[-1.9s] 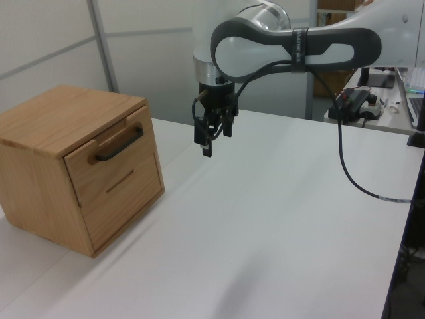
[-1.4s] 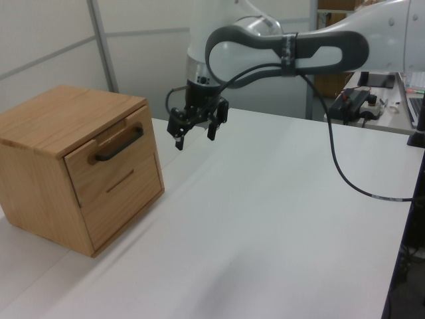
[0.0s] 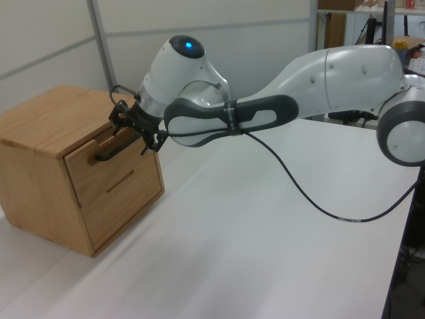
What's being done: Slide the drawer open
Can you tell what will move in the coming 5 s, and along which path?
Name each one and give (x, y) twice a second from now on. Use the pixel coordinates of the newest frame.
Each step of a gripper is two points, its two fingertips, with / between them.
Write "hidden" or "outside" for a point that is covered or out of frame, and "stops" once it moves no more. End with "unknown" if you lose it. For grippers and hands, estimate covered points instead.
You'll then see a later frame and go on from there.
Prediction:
wooden drawer with black handle: (88, 146) (88, 146) (89, 147) (94, 148) (94, 148) (94, 148) (94, 148) (97, 149) (101, 150) (112, 154) (128, 159)
gripper: (143, 151)/(117, 133) (134, 155)/(119, 145) (127, 151)/(121, 147) (133, 151)/(127, 147) (149, 143)/(144, 139) (155, 139)/(148, 133) (153, 152)/(133, 136) (141, 156)/(133, 150) (137, 156)/(135, 154) (153, 160)/(151, 159) (176, 168)/(173, 166)

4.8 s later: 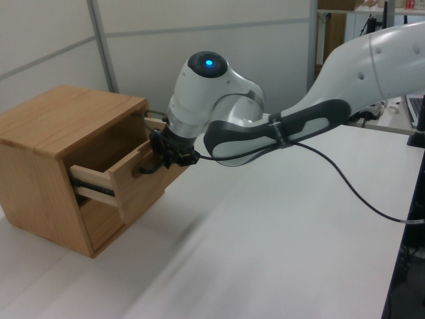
wooden drawer with black handle: (124, 158) (136, 162) stops
gripper: (169, 165)/(166, 163) (184, 170)/(182, 169) (190, 173)/(187, 172) (196, 171)/(177, 160) (207, 163)/(171, 158) (230, 145)/(201, 159) (245, 148)/(227, 168) (247, 142)/(230, 163) (247, 144)/(230, 165) (248, 144)/(231, 165) (248, 141)/(231, 162)

